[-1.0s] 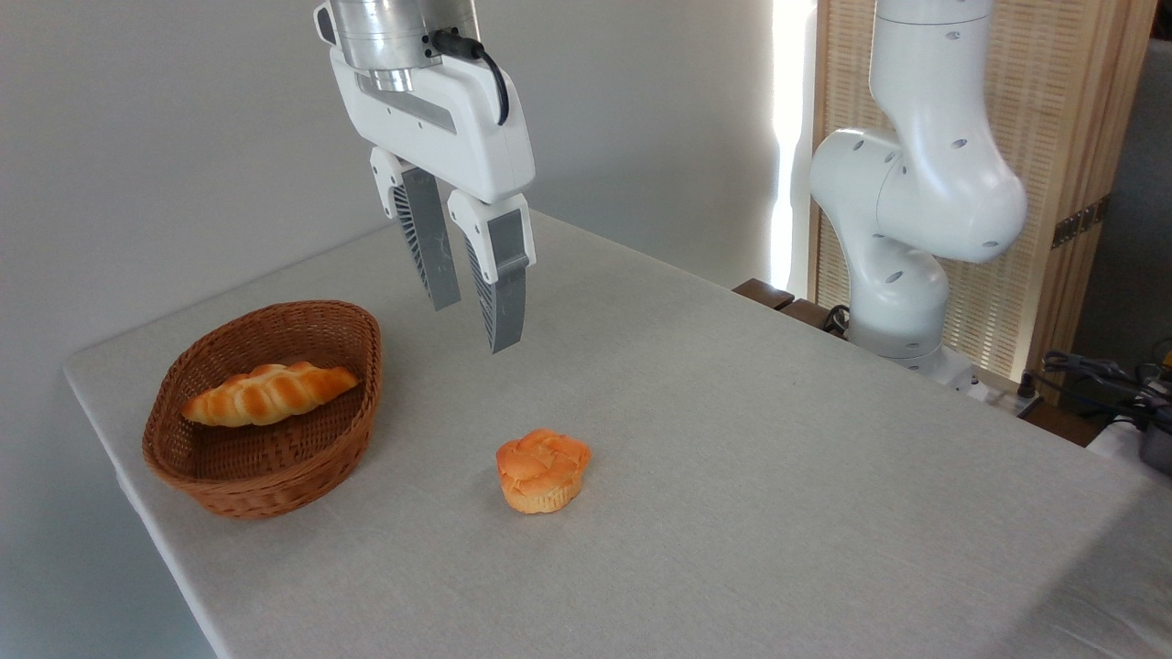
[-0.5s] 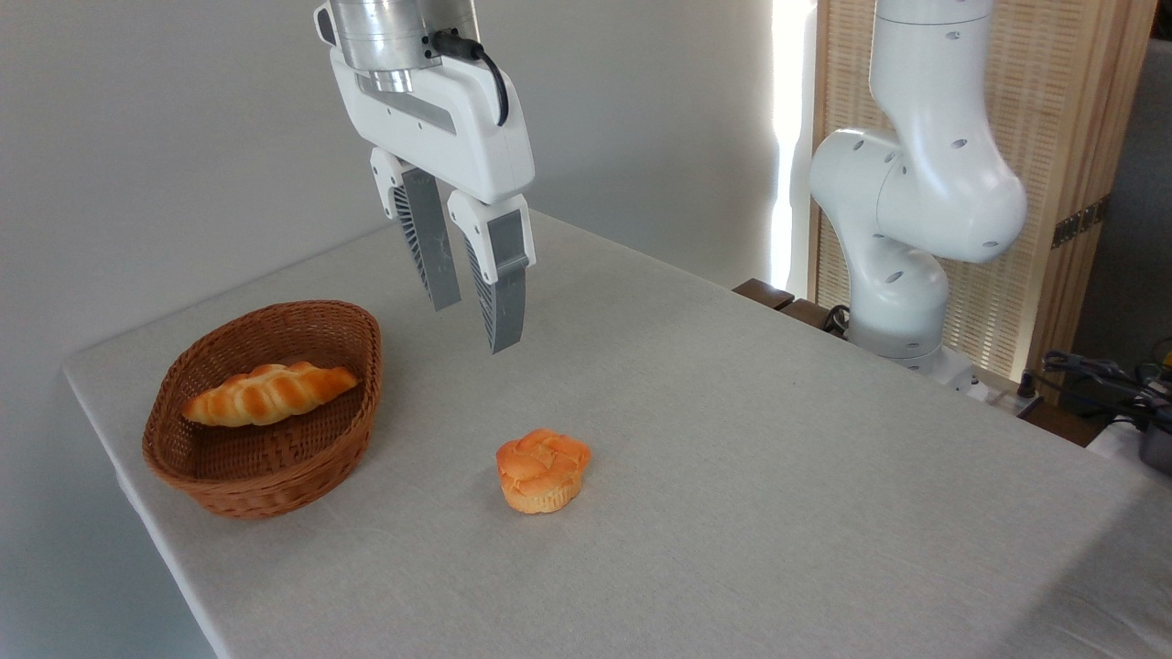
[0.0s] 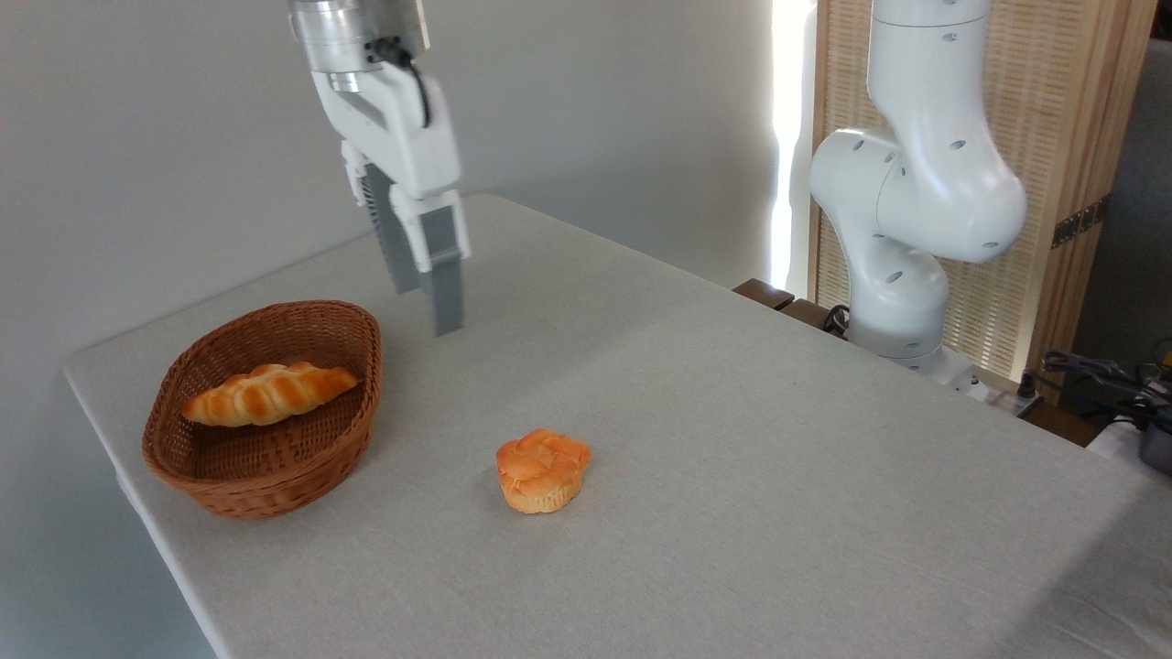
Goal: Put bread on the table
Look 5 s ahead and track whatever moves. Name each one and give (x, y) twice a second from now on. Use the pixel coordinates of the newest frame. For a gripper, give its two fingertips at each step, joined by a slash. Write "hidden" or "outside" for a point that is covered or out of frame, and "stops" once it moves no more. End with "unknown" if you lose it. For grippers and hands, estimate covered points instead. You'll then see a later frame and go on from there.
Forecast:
long golden croissant bread: (269, 394) (269, 394) (269, 394) (270, 394) (271, 393) (287, 386) (364, 369) (442, 351) (518, 341) (540, 353) (542, 355)
robot gripper: (408, 289)/(449, 331) (322, 309)/(330, 351) (262, 355)/(256, 401) (260, 380)/(255, 425) (260, 388)/(255, 426) (274, 390)/(271, 414) (350, 374)/(351, 395) (427, 357)/(432, 377) (502, 350)/(511, 368) (527, 366)/(537, 386) (526, 364)/(537, 388)

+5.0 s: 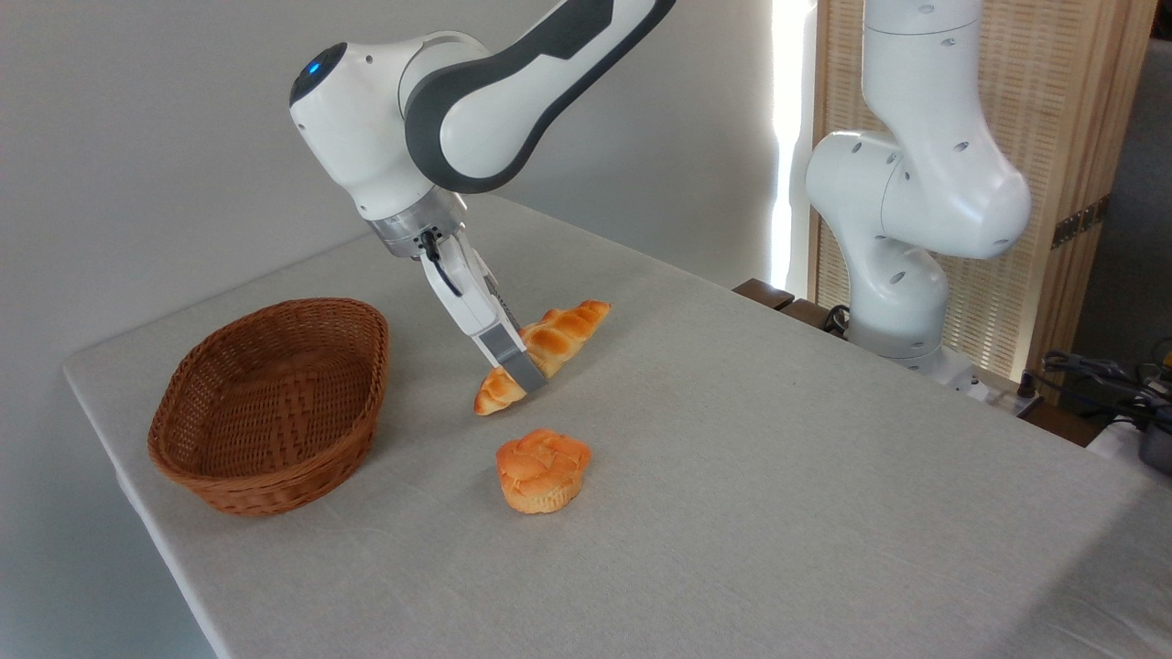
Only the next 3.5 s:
robot gripper: (526, 364)/(537, 388) (488, 337)/(506, 372) (446, 315)/(479, 357) (419, 306)/(472, 348) (423, 303)/(486, 344) (423, 300)/(491, 341) (427, 304)/(497, 344) (434, 309)/(505, 350)

